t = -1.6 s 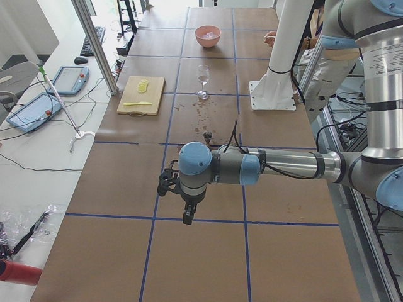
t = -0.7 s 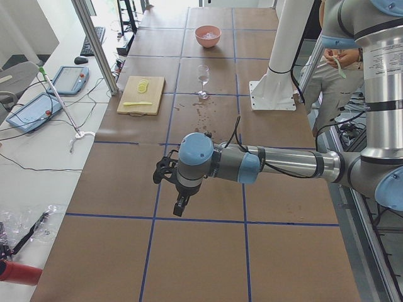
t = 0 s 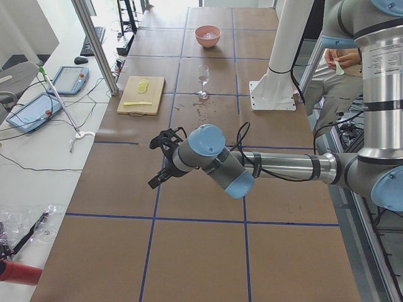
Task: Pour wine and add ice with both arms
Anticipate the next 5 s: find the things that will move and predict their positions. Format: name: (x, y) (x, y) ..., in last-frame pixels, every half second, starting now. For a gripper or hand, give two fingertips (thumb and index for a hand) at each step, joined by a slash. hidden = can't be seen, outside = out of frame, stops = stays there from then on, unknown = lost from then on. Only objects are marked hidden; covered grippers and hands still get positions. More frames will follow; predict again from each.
hand on the right: (339, 55)/(334, 60) outside outside outside (337, 67)/(334, 72) (334, 67)/(331, 72) outside outside outside outside outside
robot's left gripper: (153, 185)/(172, 171) (152, 162)/(171, 151) (160, 140)/(174, 127) (172, 137)/(184, 124) (185, 136)/(194, 123) (198, 137)/(205, 124) (204, 141)/(210, 129) (205, 147)/(210, 135) (204, 149)/(209, 140) stops

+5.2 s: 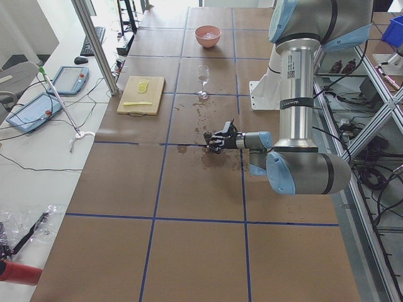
steel jigger: (208, 141) (208, 141) (208, 141) (207, 141) (206, 140) (206, 137) (206, 128) (206, 118) (206, 104) (205, 87) (204, 76)
robot's left gripper: (204, 146)/(207, 140) (204, 146)/(206, 140) (204, 146)/(206, 140) (204, 145)/(206, 140) (204, 145)/(205, 141) (204, 141)/(206, 138) (204, 132)/(205, 130) (202, 113)/(204, 111) (201, 98)/(203, 96) (202, 85)/(203, 85) (201, 78)/(203, 78)

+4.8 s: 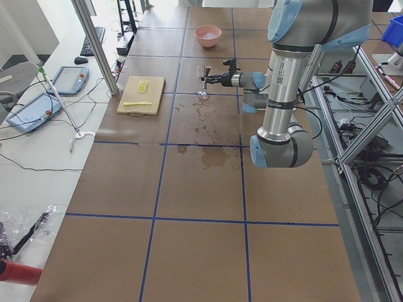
steel jigger: (205, 77) (203, 75) (201, 73) (199, 71) (198, 71) (196, 70) (196, 70) (196, 69) (196, 68) (195, 70) (193, 73)
robot's left gripper: (202, 80)/(204, 79) (198, 77)/(200, 77) (196, 75)/(198, 75) (195, 73)/(197, 74) (194, 72)/(195, 74) (193, 71)/(194, 73) (192, 69)/(194, 72) (193, 68)/(193, 71) (193, 68)/(194, 71) (193, 63)/(194, 66) (192, 59)/(193, 62)

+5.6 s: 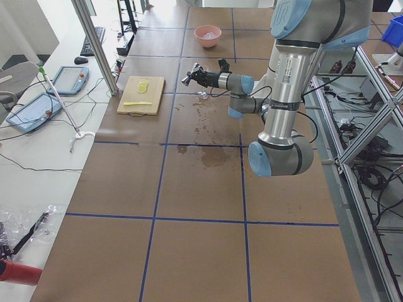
steel jigger: (190, 76) (192, 95) (193, 114) (195, 130) (198, 135) (202, 141) (205, 142) (208, 141) (210, 141) stops
robot's left gripper: (188, 74)/(189, 76) (187, 97)/(189, 99) (190, 117)/(193, 117) (191, 135)/(193, 132) (193, 142)/(195, 139) (200, 144)/(201, 141) (204, 145)/(206, 142) (207, 145)/(208, 142) (208, 144)/(209, 142) (207, 145)/(211, 138) (206, 143)/(214, 131)

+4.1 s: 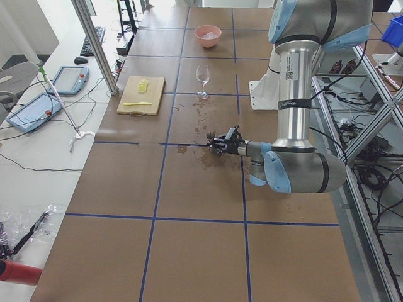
robot's left gripper: (208, 144)/(210, 141) (207, 146)/(213, 137) (206, 141)/(214, 129) (204, 135)/(213, 123) (195, 128)/(205, 116) (171, 129)/(183, 120) (139, 141)/(155, 134) (118, 166)/(137, 155) (130, 203)/(144, 186) (166, 220)/(174, 199) (185, 223)/(191, 201)

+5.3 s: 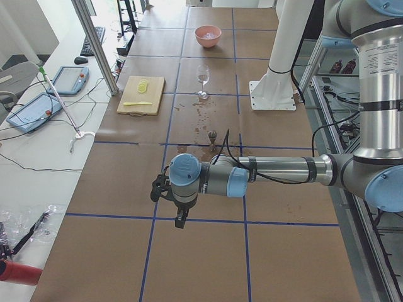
clear ice cube: (208, 35) (208, 35) (208, 35) (208, 35) (208, 35) (208, 35) (208, 36) (204, 37) (201, 38) (200, 49) (200, 65)
robot's left gripper: (181, 222)/(188, 200) (178, 218)/(186, 196) (177, 216)/(185, 194) stops
robot's right gripper: (202, 7)/(202, 2) (205, 24)/(204, 18) (208, 33)/(206, 28) (209, 37)/(208, 33) (210, 39)/(209, 35) (210, 39)/(209, 37) (208, 34)/(207, 33) (199, 29)/(198, 27) (199, 33)/(198, 31) (200, 53)/(201, 51) (201, 67)/(201, 64)

